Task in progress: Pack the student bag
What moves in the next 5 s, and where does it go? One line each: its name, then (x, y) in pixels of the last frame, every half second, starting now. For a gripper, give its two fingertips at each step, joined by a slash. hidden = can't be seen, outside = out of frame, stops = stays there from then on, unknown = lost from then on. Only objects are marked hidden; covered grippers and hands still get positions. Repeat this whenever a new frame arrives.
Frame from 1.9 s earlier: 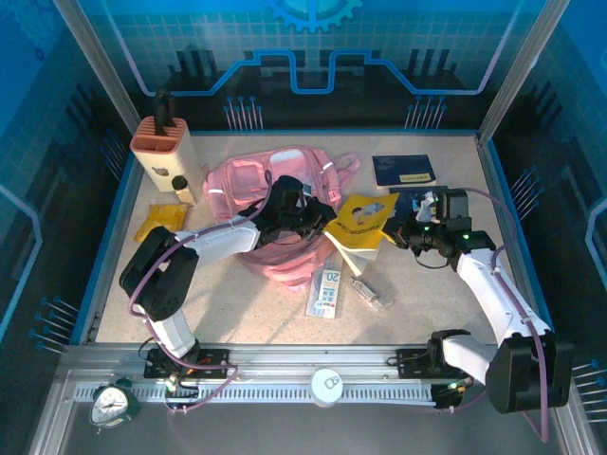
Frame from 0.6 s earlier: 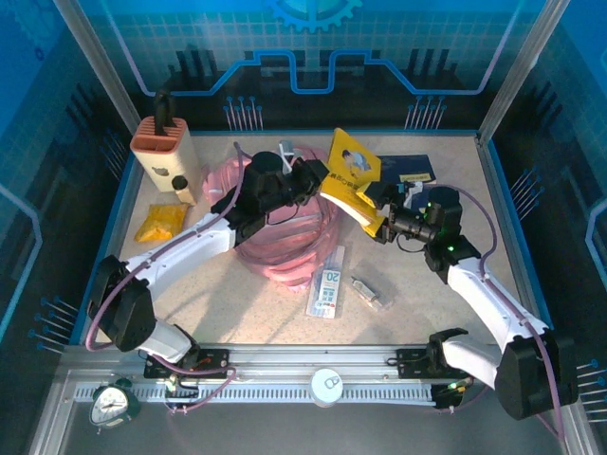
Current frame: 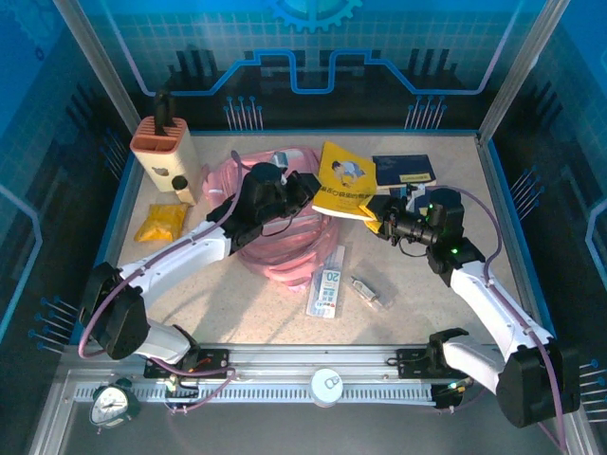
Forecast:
yellow book: (345, 183) (347, 193) (361, 200) (365, 202) (368, 204) (365, 209) (333, 223) (312, 221) (295, 215) (282, 210) (282, 209)
robot's left gripper: (319, 184)/(320, 182) (310, 199)/(321, 191) (285, 213)/(303, 219) (282, 226)/(299, 240) (290, 226)/(294, 231) (281, 200)/(281, 201) (274, 172)/(275, 172) (277, 164)/(277, 164) stops
robot's right gripper: (361, 204)/(362, 213) (363, 207)/(364, 210) (374, 213)/(375, 215) (379, 216)/(381, 219) (381, 217)/(383, 220) (382, 220)/(384, 223) (351, 232)/(353, 234) (310, 236)/(312, 237) (289, 217)/(294, 219) (295, 224)/(315, 225) (284, 244)/(289, 243)

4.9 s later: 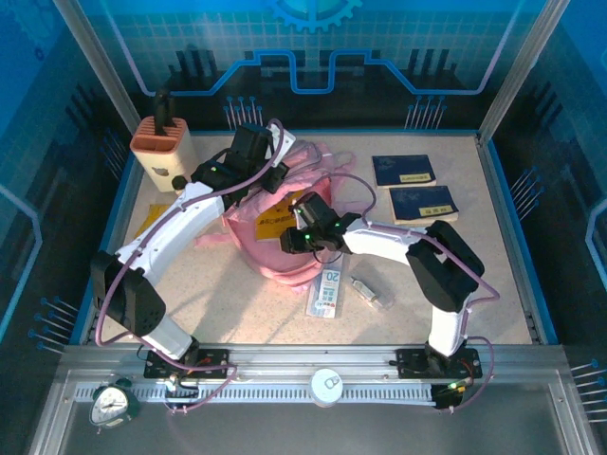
dark blue book: (423, 204) (423, 204) (423, 204) (423, 204) (422, 204) (421, 206) (416, 215) (410, 224) (406, 231) (406, 231) (404, 236)
robot's left gripper: (277, 164)/(278, 164) (276, 164)/(277, 164) (276, 175)/(277, 175) (274, 192)/(275, 193) (278, 206)/(290, 211) (281, 220)/(301, 221) (278, 225)/(301, 223) (275, 225)/(299, 222) (283, 224)/(308, 221) (289, 220)/(320, 216) (284, 219)/(316, 216)
robot's right gripper: (284, 245)/(290, 244) (289, 233)/(295, 232) (304, 232)/(315, 229) (376, 212)/(392, 217) (386, 196)/(401, 205) (379, 190)/(396, 201) (375, 196)/(393, 209) (374, 227)/(393, 240) (375, 223)/(401, 238) (368, 205)/(392, 220) (360, 214)/(385, 228)

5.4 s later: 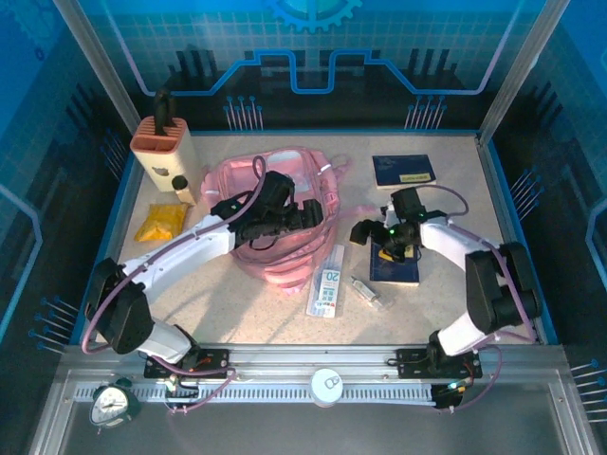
dark blue book: (395, 253) (395, 253) (395, 253) (389, 252) (390, 250) (389, 249) (389, 249) (388, 249) (386, 249) stops
robot's left gripper: (284, 222)/(316, 215) (320, 241)/(349, 233) (355, 251)/(377, 247) (360, 255)/(374, 252) (364, 253)/(372, 252) (361, 254)/(369, 252) (360, 254)/(367, 253) (360, 254)/(367, 253) (359, 254)/(368, 253) (353, 248)/(372, 244) (353, 246)/(374, 235)
robot's right gripper: (353, 241)/(378, 254) (393, 246)/(416, 265) (397, 258)/(419, 278) (388, 263)/(409, 279) (389, 261)/(408, 274) (391, 254)/(407, 264) (395, 257)/(405, 263) (397, 257)/(403, 261) (399, 260)/(399, 260) (397, 253)/(398, 253) (399, 244)/(400, 244)

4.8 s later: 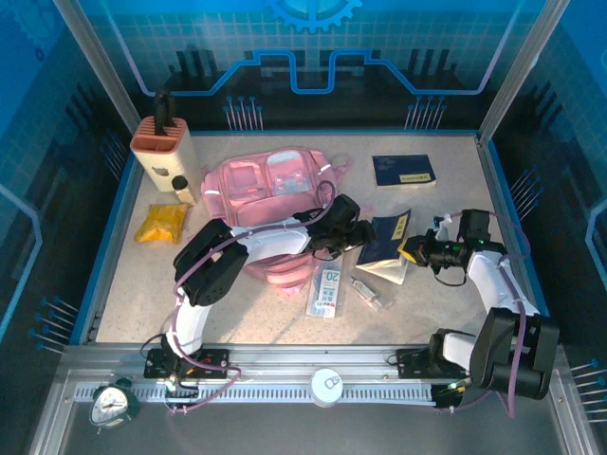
dark blue book: (385, 246) (383, 246) (387, 246) (391, 246) (393, 246) (395, 244) (394, 235) (386, 197) (377, 185) (373, 189) (371, 195)
robot's left gripper: (349, 247)/(370, 238) (358, 248)/(377, 234) (362, 248)/(374, 238) (366, 246)/(375, 239) (368, 248)/(377, 245) (372, 248)/(374, 247) (377, 235)/(378, 235) (367, 192)/(368, 191) (359, 190)/(360, 189) (348, 195)/(349, 194) (327, 207)/(342, 203)
robot's right gripper: (400, 248)/(400, 249) (398, 243)/(398, 244) (401, 250)/(401, 251) (402, 257)/(403, 257) (403, 259)/(403, 260) (403, 260)/(404, 260) (403, 246)/(414, 264) (395, 219)/(400, 241) (388, 193)/(385, 210) (388, 203)/(389, 207) (389, 210)/(389, 212)

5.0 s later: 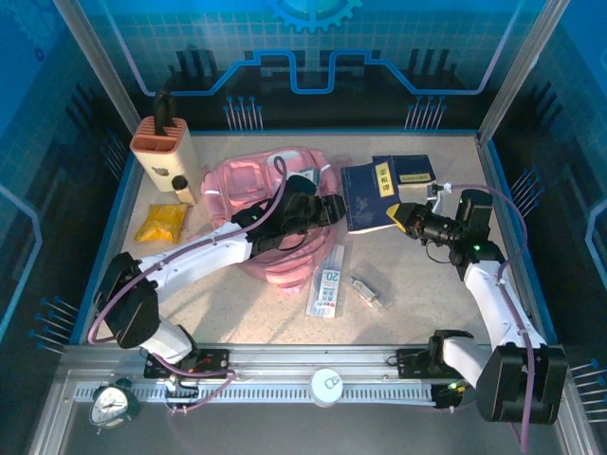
dark blue book: (371, 195) (373, 208) (377, 209) (379, 209) (366, 223) (315, 239) (278, 211) (269, 206) (270, 207) hidden hidden
robot's left gripper: (325, 208)/(341, 204) (287, 225)/(308, 233) (299, 235)/(313, 242) (307, 241)/(308, 242) (303, 201)/(303, 201) (297, 178)/(297, 178) (295, 173)/(295, 173) (290, 170)/(291, 170) (286, 178)/(286, 178) (288, 213)/(300, 216) (278, 218)/(304, 220)
robot's right gripper: (389, 211)/(389, 213) (390, 222)/(391, 224) (393, 222)/(394, 224) (395, 223)/(396, 225) (385, 236)/(387, 237) (334, 249)/(335, 250) (288, 217)/(291, 219) (274, 214)/(288, 220) (294, 214)/(319, 216) (356, 196)/(385, 204) (361, 175)/(387, 186)

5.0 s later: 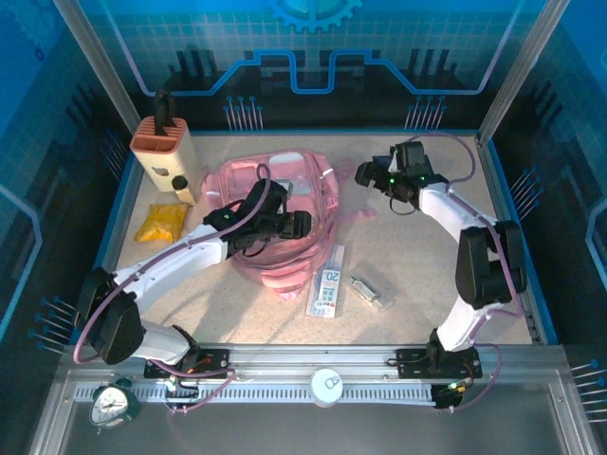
dark blue book: (404, 172) (404, 172) (404, 172) (403, 176) (394, 209) (392, 229) stops
robot's left gripper: (279, 219)/(305, 221) (261, 227)/(293, 222) (257, 228)/(288, 218) (258, 228)/(289, 218) (265, 227)/(295, 216) (275, 223)/(305, 213) (324, 230)/(352, 225) (357, 238)/(373, 236) (370, 242)/(376, 241) (368, 245)/(371, 245) (367, 245)/(370, 245)
robot's right gripper: (361, 176)/(388, 187) (357, 163)/(382, 173) (360, 165)/(385, 175) (359, 175)/(384, 186) (365, 211)/(390, 223) (373, 235)/(399, 247) (379, 234)/(404, 248) (399, 246)/(417, 260) (396, 250)/(408, 261) (397, 247)/(405, 254) (396, 249)/(403, 255)

